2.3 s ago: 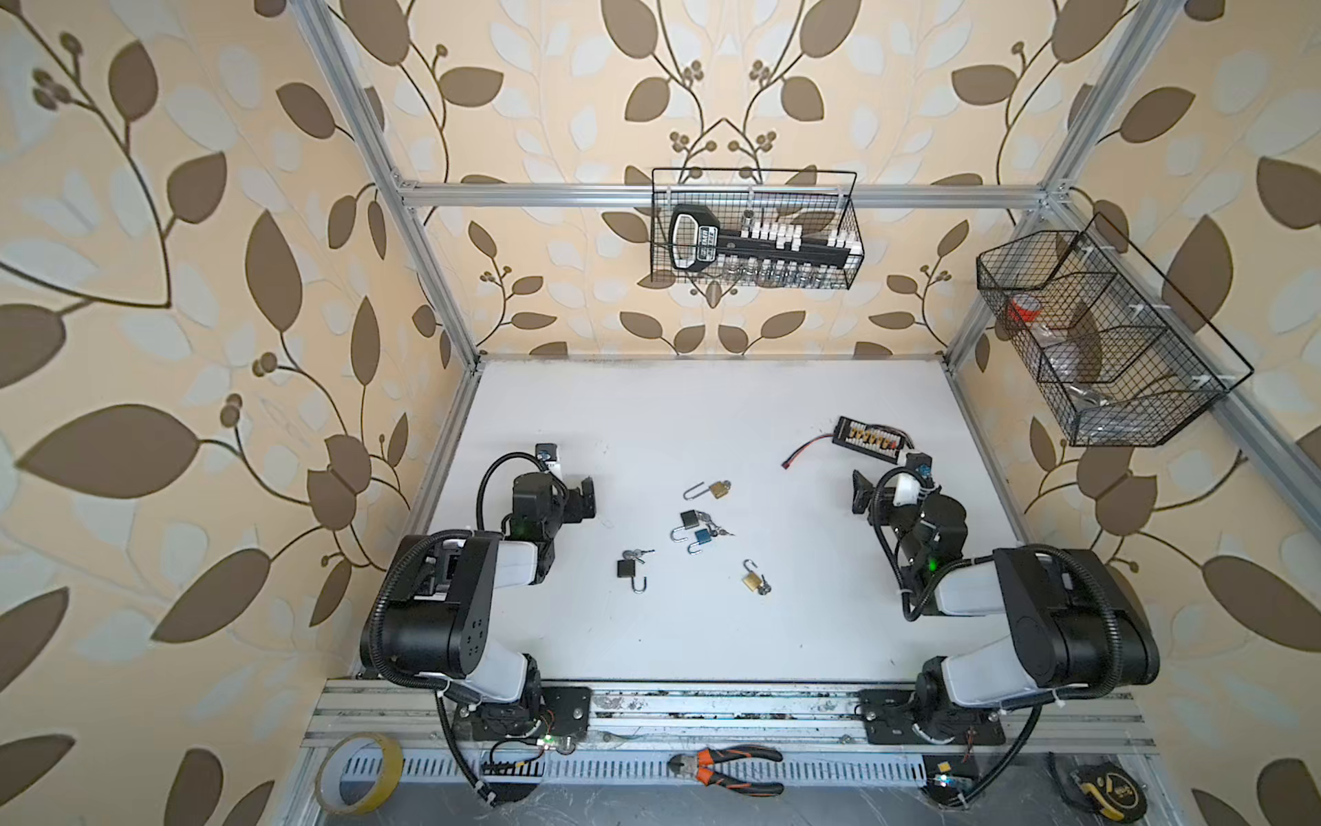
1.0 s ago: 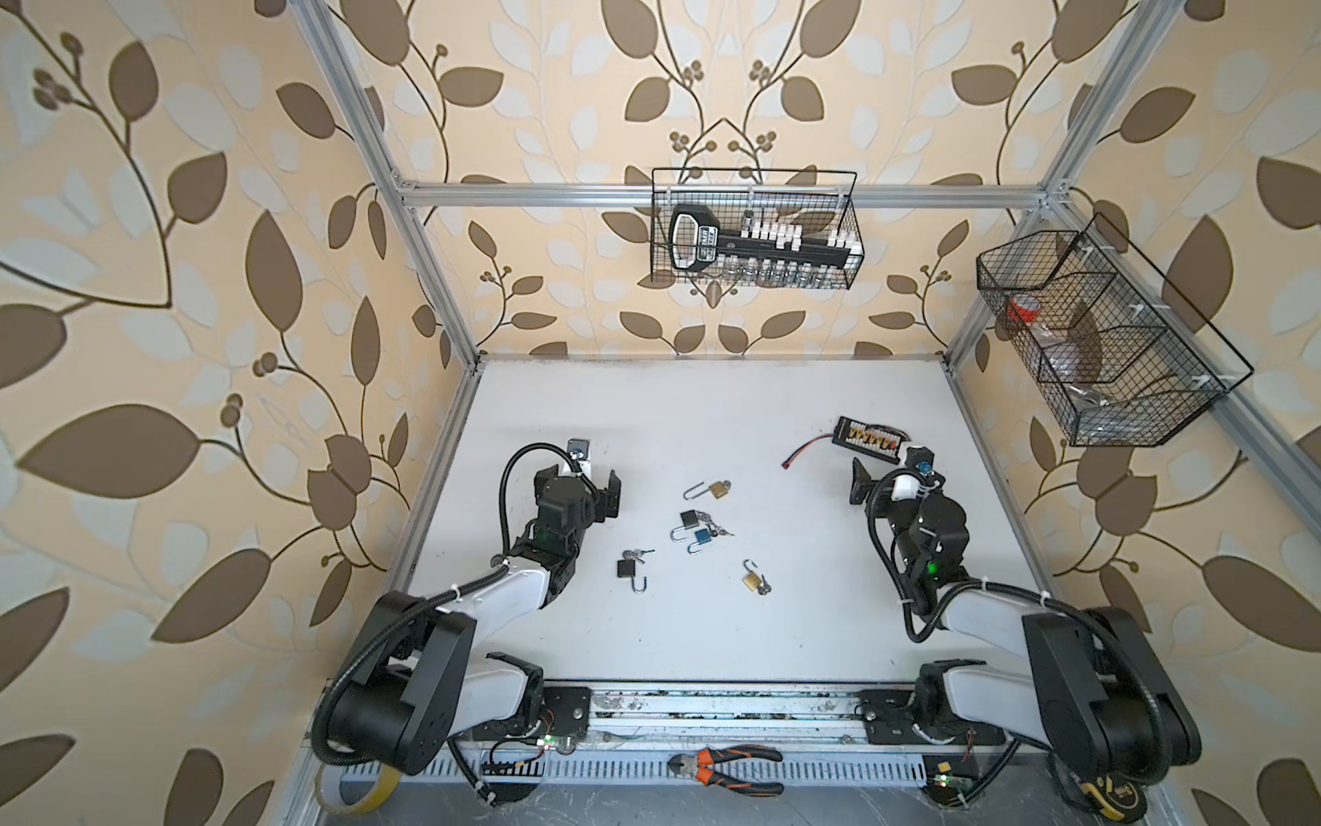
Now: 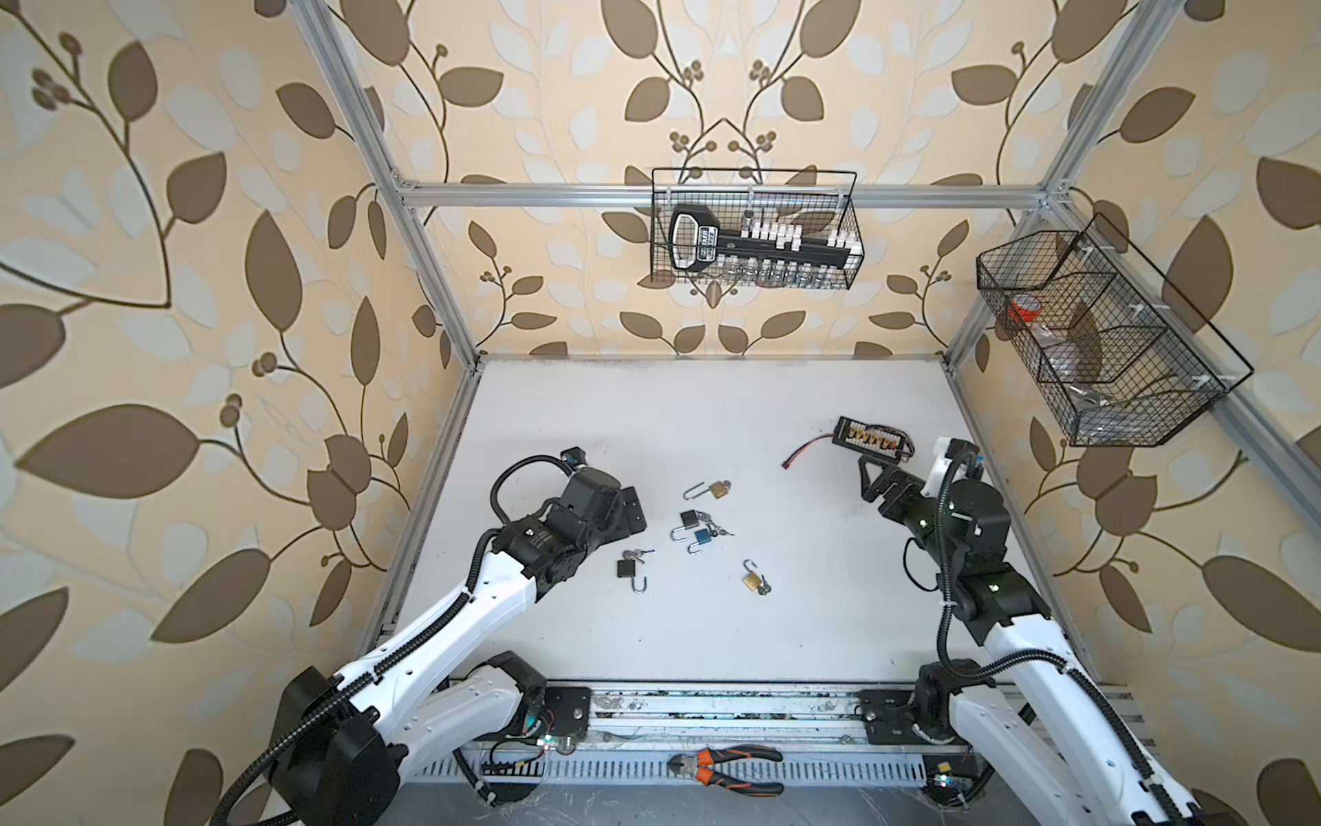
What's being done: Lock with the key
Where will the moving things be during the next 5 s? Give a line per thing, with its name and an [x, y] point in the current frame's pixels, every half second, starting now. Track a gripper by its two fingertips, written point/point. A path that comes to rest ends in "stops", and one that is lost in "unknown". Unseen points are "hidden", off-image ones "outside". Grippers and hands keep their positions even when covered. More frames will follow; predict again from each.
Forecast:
brass padlock: [751, 576] [751, 576] hidden hidden hidden hidden [751, 520] [742, 519] stops
silver keys on ring: [764, 586] [764, 586] hidden hidden hidden hidden hidden [748, 552] [737, 548] [738, 544] [744, 540]
robot's left gripper: [582, 517]/[634, 501] [623, 536]/[671, 525] [611, 541]/[653, 522] [612, 543]/[652, 523] [613, 544]/[653, 524] [615, 536]/[654, 517] [644, 496]/[680, 482] [702, 486]/[723, 488] [731, 504]/[743, 509] stops
robot's right gripper: [865, 458]/[904, 477] [761, 544]/[793, 539] [732, 576]/[754, 563] [742, 584]/[758, 572] [743, 586]/[756, 577] [750, 575]/[760, 569] [758, 518]/[767, 515] [741, 533]/[743, 527] [725, 537]/[725, 530] [733, 522]/[734, 515] [737, 525]/[738, 518]

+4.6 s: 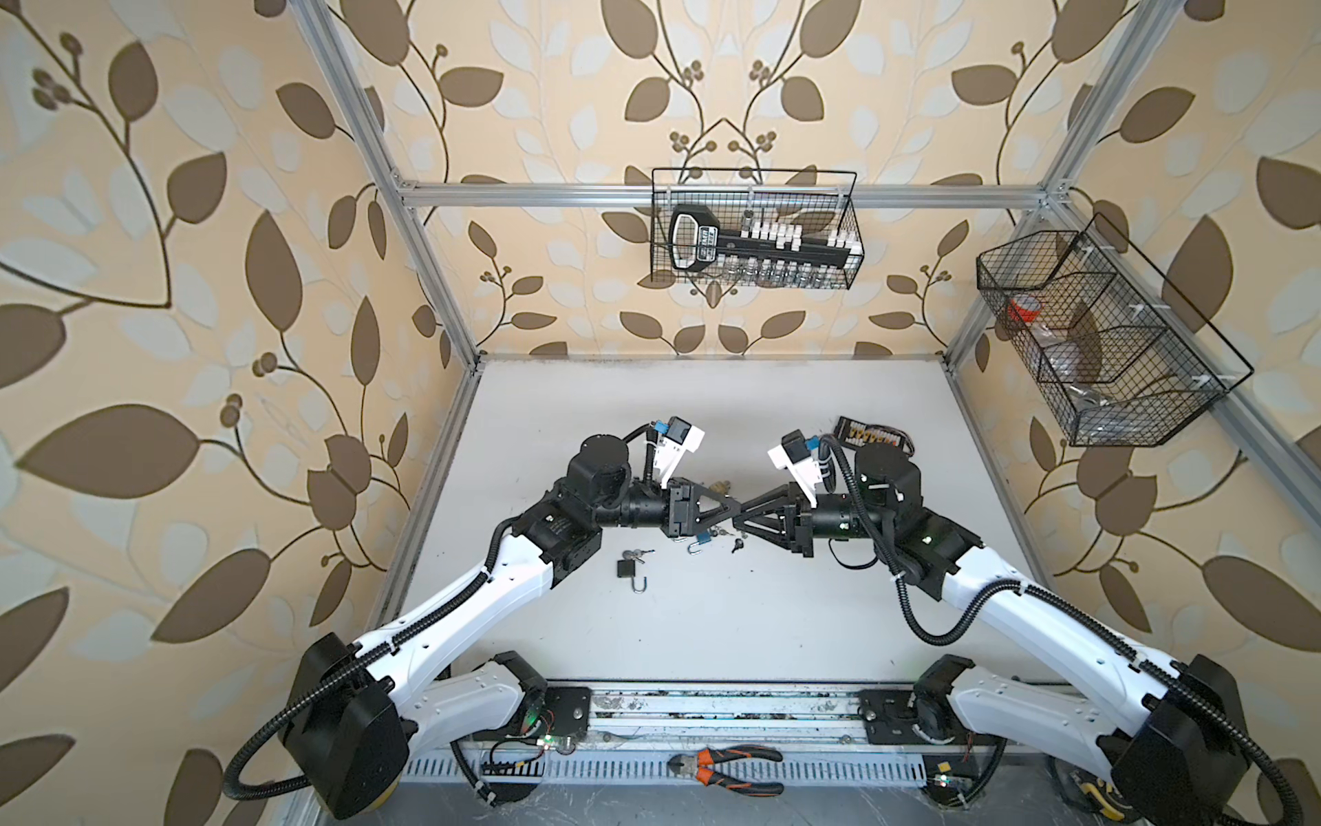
brass padlock: [733, 518] [735, 518] [733, 514] [720, 489] [722, 482] [722, 478] [720, 477] [721, 475] [723, 479] [729, 477] [731, 465]
silver keys on ring: [739, 543] [745, 539] [741, 537] [733, 506] [734, 500] [734, 497] [733, 496] [731, 504] [735, 507] [739, 506] [741, 498]
robot's left gripper: [733, 504]/[739, 508] [732, 501]/[737, 504] [729, 495]/[731, 496] [713, 476]/[714, 476] [717, 464]/[719, 464] [716, 464]/[717, 464] [715, 464]/[717, 464] [718, 462]/[719, 463] [721, 466]/[722, 467] [727, 465]/[728, 466] [731, 458]/[732, 459]
robot's right gripper: [734, 521]/[736, 514] [737, 525]/[738, 518] [737, 522]/[741, 507] [755, 507]/[767, 485] [735, 507]/[743, 483] [722, 496]/[730, 479] [722, 485]/[725, 479] [722, 484]/[723, 481] [724, 492]/[723, 488] [728, 490]/[726, 487] [730, 473]/[728, 470]

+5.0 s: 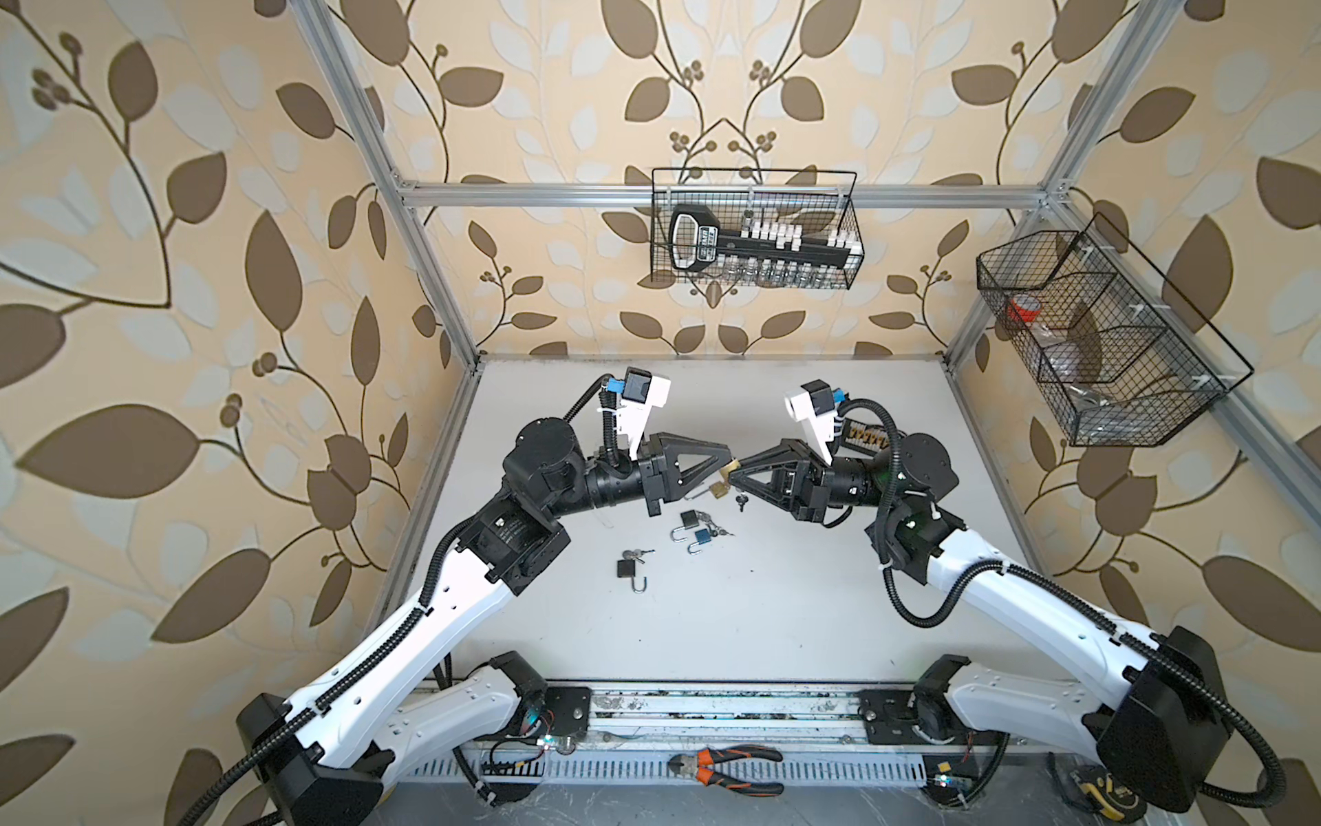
brass padlock: [731, 465] [733, 456] [743, 480] [745, 492] [743, 494] [750, 485] [761, 470] [755, 494] [720, 479] stops
silver keys on ring: [741, 498] [745, 485] [755, 506] [757, 518] [755, 523] [760, 515] [765, 502] [760, 520] [727, 506] stops
robot's left gripper: [731, 458]/[732, 459] [732, 447]/[733, 448] [731, 468]/[741, 483] [735, 473]/[743, 482] [742, 478]/[743, 479] [752, 472]/[753, 473] [772, 460]/[773, 462] [761, 476]/[763, 477] [723, 458]/[726, 458] stops
robot's right gripper: [730, 473]/[728, 470] [734, 462]/[731, 458] [753, 496]/[751, 492] [742, 504]/[741, 500] [743, 504]/[741, 500] [747, 493]/[746, 490] [757, 479]/[755, 475] [755, 503]/[751, 484] [738, 509]/[750, 480] [714, 513]/[729, 488] [714, 501]/[720, 491]

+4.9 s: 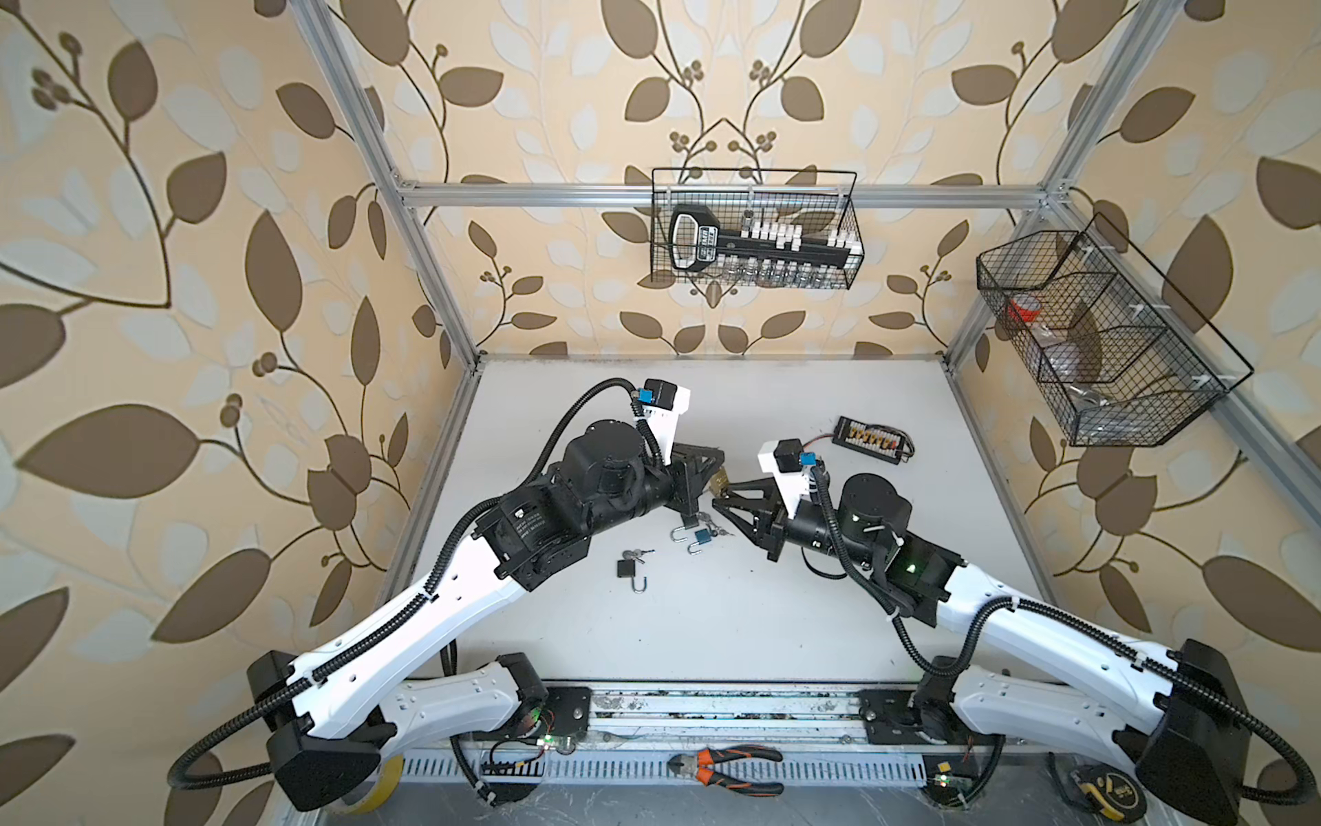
brass padlock: [718, 477] [714, 473] [700, 468] [681, 475] [675, 484] [682, 485] [712, 503] [733, 514] [746, 510] [767, 506] [780, 504]
silver keys on ring: [722, 500] [720, 494] [744, 503] [782, 518] [779, 533] [781, 540] hidden hidden hidden hidden [782, 541]
robot's left gripper: [720, 456]/[723, 457] [716, 453]/[719, 453] [711, 446]/[713, 447] [677, 456]/[680, 455] [669, 471]/[671, 471] [668, 466]/[670, 466] [718, 485]/[720, 484] [734, 496]/[736, 496] [739, 492]/[740, 492] [719, 487]/[741, 485] [657, 510]/[701, 502]
robot's right gripper: [713, 502]/[721, 490] [722, 496]/[725, 492] [729, 525]/[729, 524] [782, 522]/[783, 522] [784, 552]/[785, 552] [789, 520]/[814, 520] [745, 516]/[775, 491] [725, 514]/[750, 491] [724, 516]/[738, 504] [753, 494]/[762, 489] [779, 518]/[788, 517]

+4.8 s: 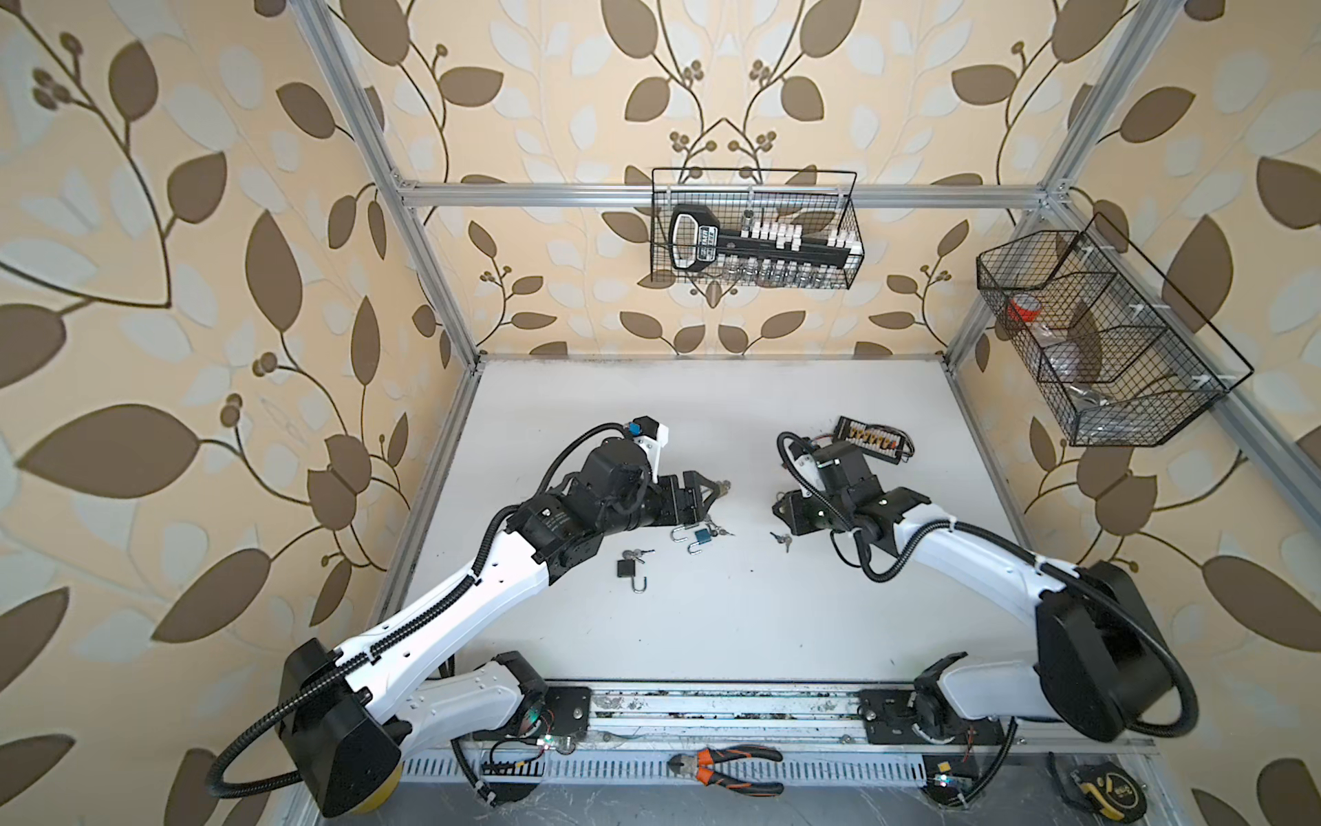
robot's left gripper: [675, 493]/[718, 489] [647, 517]/[691, 506] [644, 518]/[689, 506] [622, 512]/[664, 491] [602, 522]/[637, 495] [597, 525]/[630, 497] stops
robot's right gripper: [776, 509]/[785, 507] [771, 505]/[780, 503] [767, 505]/[783, 501] [746, 486]/[768, 477] [715, 499]/[730, 487] [699, 526]/[712, 512] [693, 538]/[705, 523] [693, 544]/[705, 529] [696, 551]/[706, 536] stops

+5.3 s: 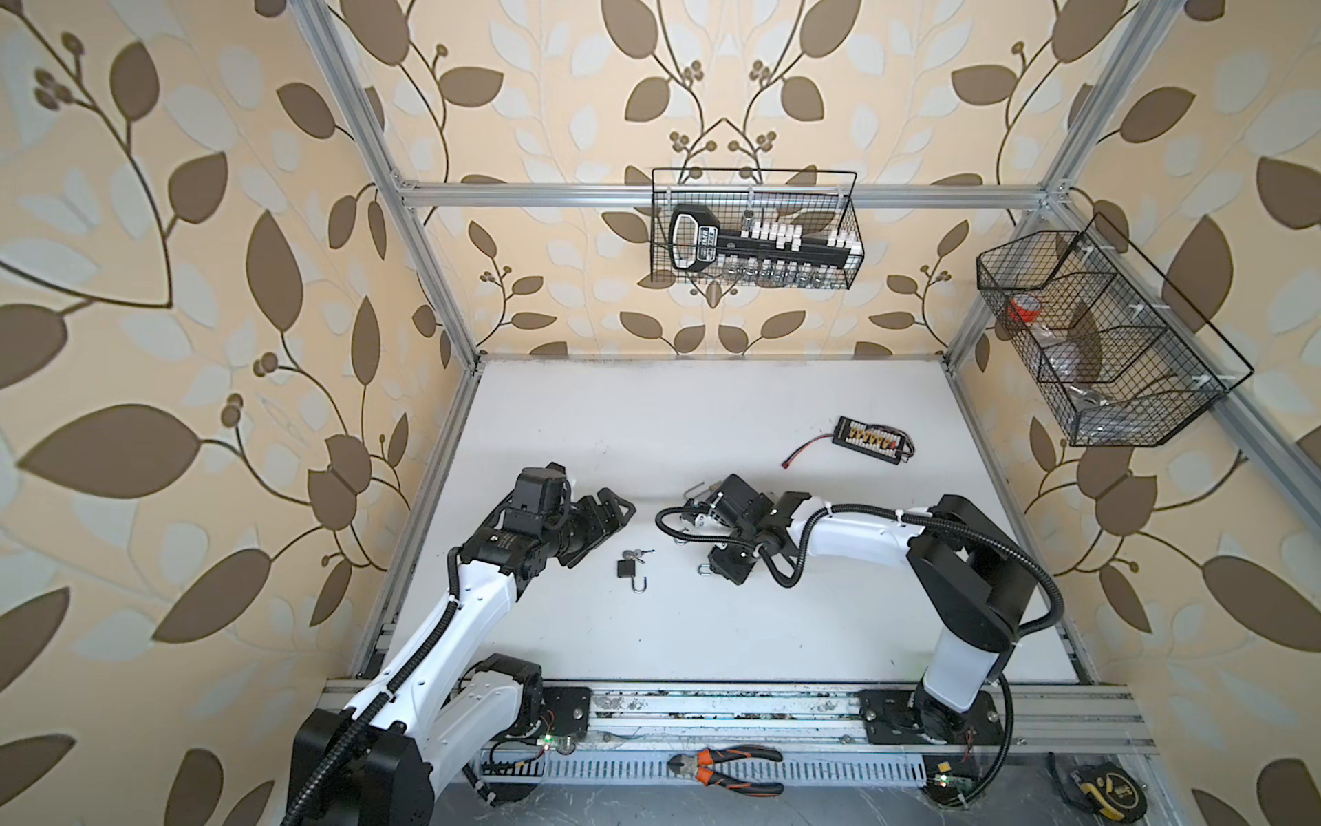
blue padlock: [714, 568] [712, 564] [710, 561] [710, 560] [710, 558] [716, 556] [711, 528] [708, 522] stops
robot's left gripper: [599, 536]/[633, 509] [587, 528]/[617, 497] [589, 529]/[618, 498] [589, 529]/[618, 498] [591, 529]/[620, 499] [596, 528]/[624, 498] [669, 517]/[692, 508] [689, 516]/[704, 512] [695, 515]/[703, 513] [697, 516]/[702, 515] [700, 506]/[702, 505]
robot's right gripper: [714, 568]/[722, 556] [708, 561]/[720, 543] [707, 565]/[718, 545] [707, 567]/[717, 548] [710, 566]/[718, 551] [719, 562]/[725, 553] [714, 524]/[720, 517] [710, 528]/[716, 521] [710, 527]/[715, 520] [709, 527]/[714, 520] [716, 524]/[735, 498]

